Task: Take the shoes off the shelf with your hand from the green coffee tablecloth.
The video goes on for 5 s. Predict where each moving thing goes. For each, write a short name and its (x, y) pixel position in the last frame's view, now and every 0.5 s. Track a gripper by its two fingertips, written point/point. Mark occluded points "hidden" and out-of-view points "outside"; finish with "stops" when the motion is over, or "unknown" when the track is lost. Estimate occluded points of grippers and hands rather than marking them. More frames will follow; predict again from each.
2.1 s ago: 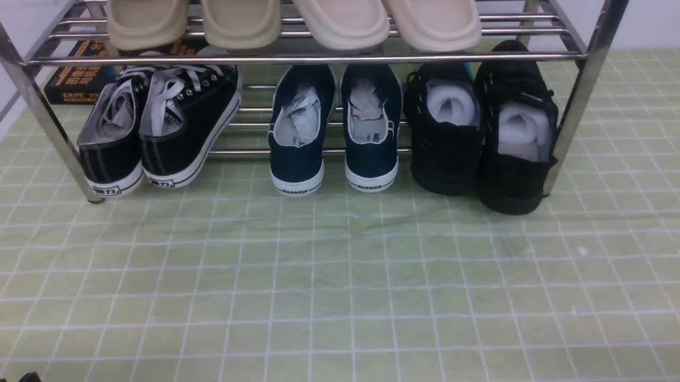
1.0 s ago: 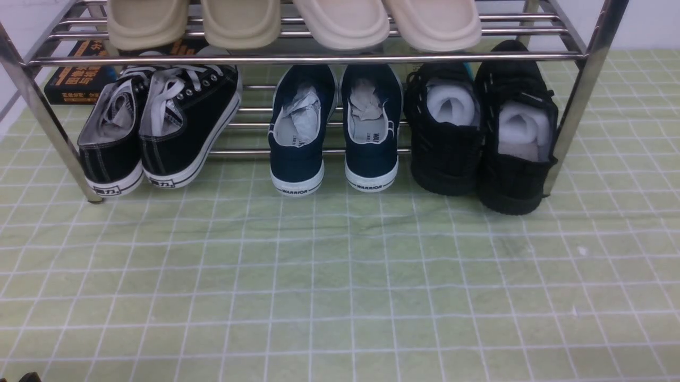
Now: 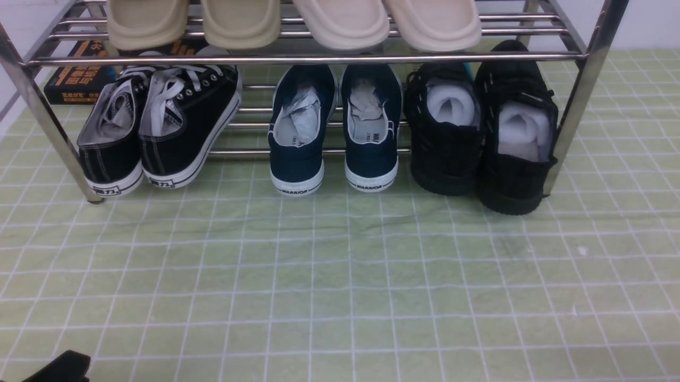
black canvas sneaker with white laces: (119, 127) (119, 127) (119, 127) (119, 127) (119, 127) (119, 127) (119, 127) (104, 140) (67, 164) (62, 195) (157, 320)
robot's left gripper: (69, 379)/(69, 360) (24, 326)/(26, 321) outside outside/(31, 131) (38, 136)/(88, 127) (63, 145)/(108, 137) (81, 142)/(114, 137) (79, 148)/(80, 148) outside outside (107, 350)/(109, 349)

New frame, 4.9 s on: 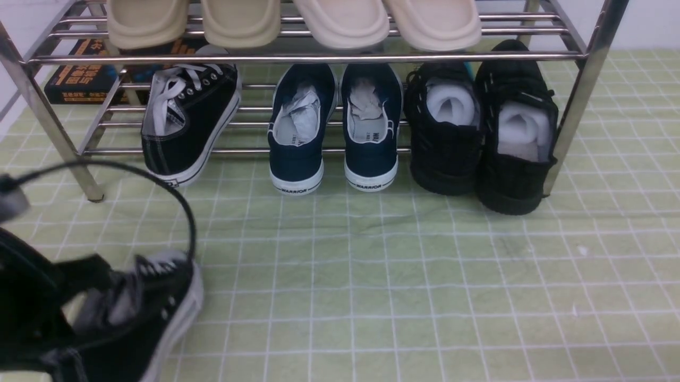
black canvas sneaker with white laces: (130, 324) (266, 306) (273, 295) (257, 301) (285, 297) (288, 298) stops
black canvas sneaker with white laces: (189, 119) (189, 119) (189, 119) (189, 119) (189, 119) (189, 119) (189, 119) (189, 119) (189, 119) (190, 120) (168, 144)
robot's left gripper: (69, 350)/(71, 349) (215, 318)/(216, 317) (233, 301)/(235, 300) (207, 310)/(210, 309) (256, 311)/(259, 309) (249, 322)/(282, 312) (45, 122)/(46, 122) (62, 153)/(66, 151) (109, 136)/(142, 119) (138, 141)/(159, 129) (126, 168)/(127, 168)

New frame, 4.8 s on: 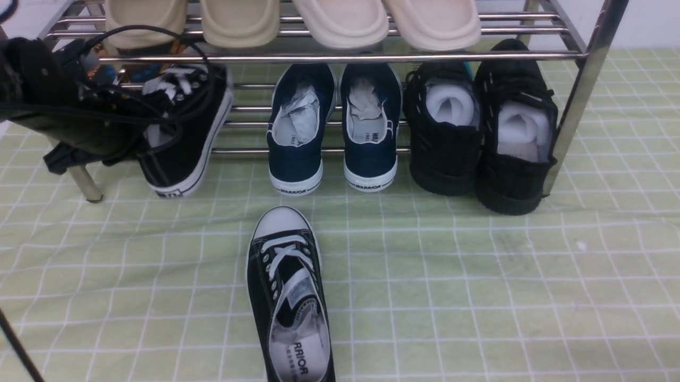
black canvas sneaker with white laces: (185, 127) (143, 170) (185, 162) (285, 211) (386, 259) (441, 312) (417, 321) (395, 317) (407, 324) (416, 332) (387, 334)
robot's left gripper: (146, 150)/(147, 150) (80, 178)/(81, 178) (117, 173)/(118, 172) (316, 294)/(318, 293) (402, 320)/(403, 319) (419, 334)/(422, 333) (370, 325)/(372, 323) (378, 267)/(381, 265) (406, 240)/(409, 238) (436, 320)/(447, 315) (369, 336)/(419, 328)

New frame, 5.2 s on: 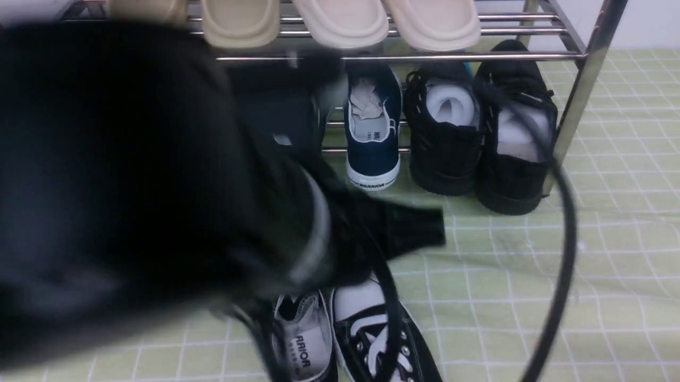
black canvas sneaker with white laces: (387, 334) (387, 334) (387, 334) (392, 332) (404, 319) (398, 307) (409, 306) (405, 308) (398, 307) (381, 305) (372, 302)
robot's left gripper: (319, 248)/(357, 245) outside outside outside (409, 348)/(412, 348) (384, 275)/(387, 275) (408, 287)/(411, 287) (403, 318)/(406, 318) (391, 299)/(393, 299) (365, 308)/(371, 307) (340, 257)/(373, 264)

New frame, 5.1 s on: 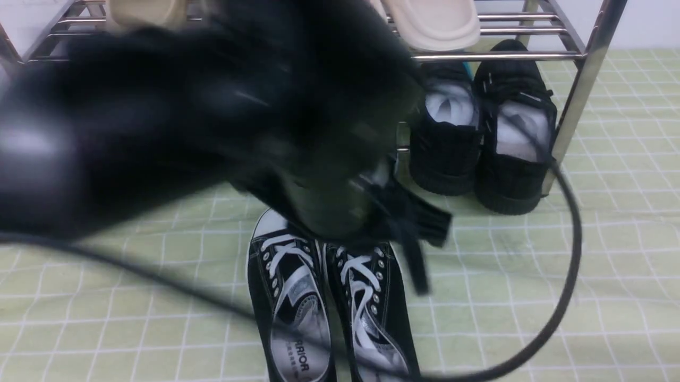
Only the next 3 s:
robot's left gripper: (338, 230)/(360, 236) (209, 350)/(210, 350) (219, 353)/(219, 354) outside (67, 378)/(71, 378) outside outside

